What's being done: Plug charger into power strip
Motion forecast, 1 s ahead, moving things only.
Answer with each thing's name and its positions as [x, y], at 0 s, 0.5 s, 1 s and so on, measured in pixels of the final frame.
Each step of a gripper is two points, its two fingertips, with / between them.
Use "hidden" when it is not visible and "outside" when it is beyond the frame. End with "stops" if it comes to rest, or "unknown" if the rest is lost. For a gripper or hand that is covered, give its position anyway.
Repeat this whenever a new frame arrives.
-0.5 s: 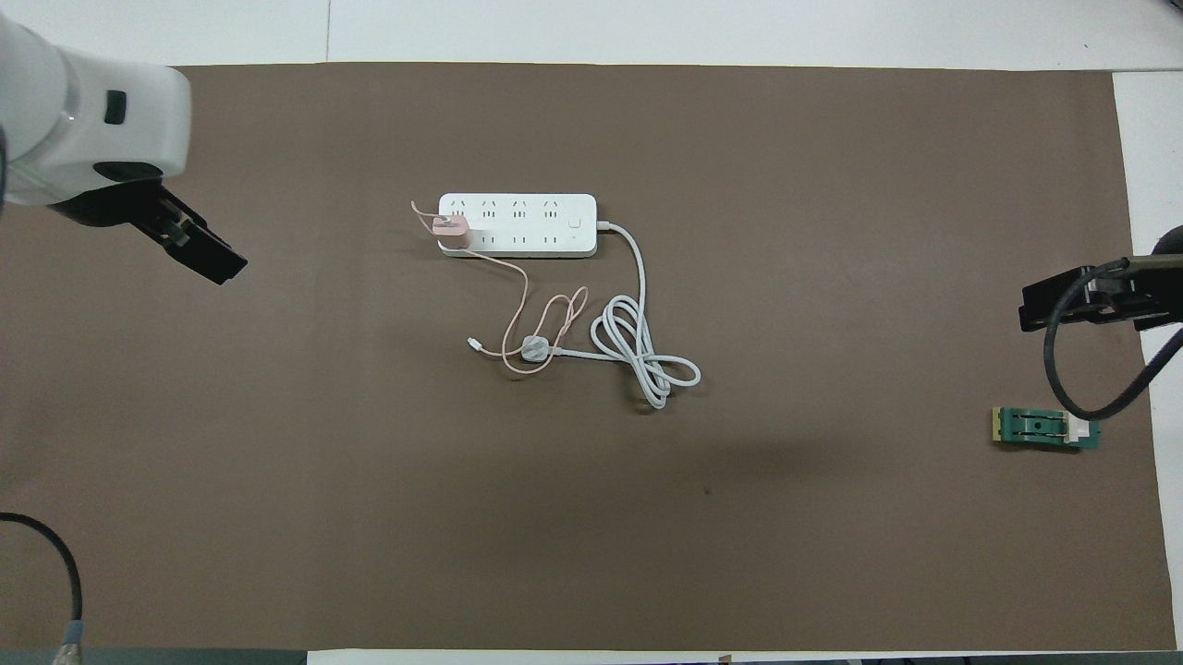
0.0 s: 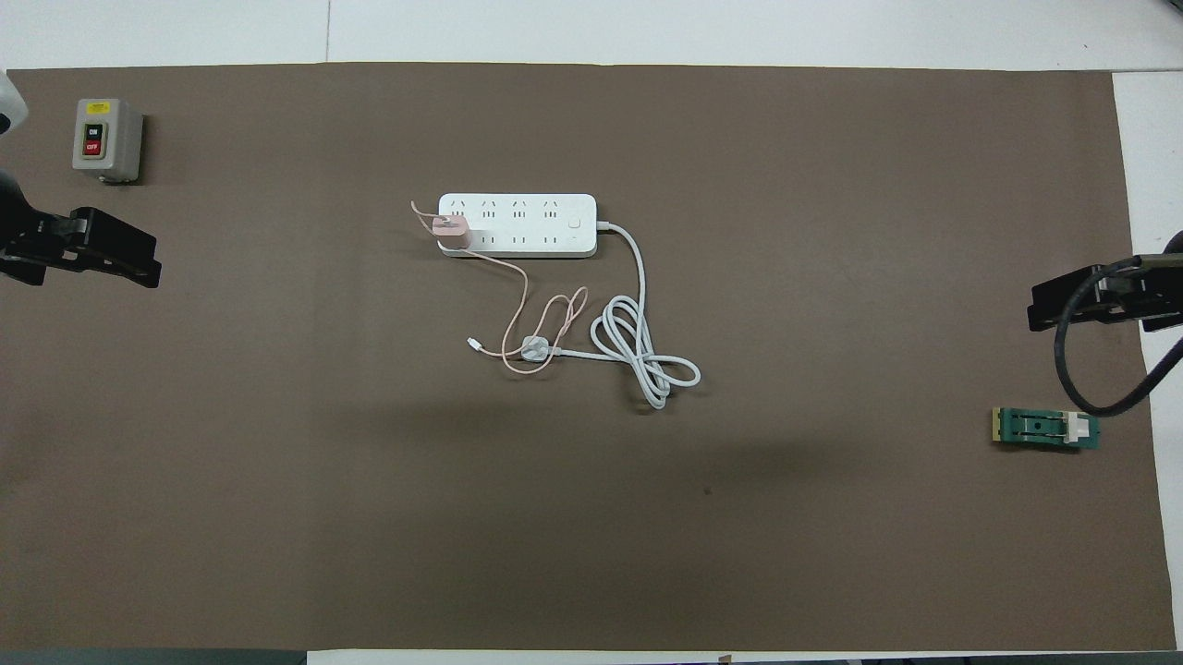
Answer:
robot's left gripper: [147, 275]/[38, 275] [115, 299]/[1, 305] [53, 333]/outside

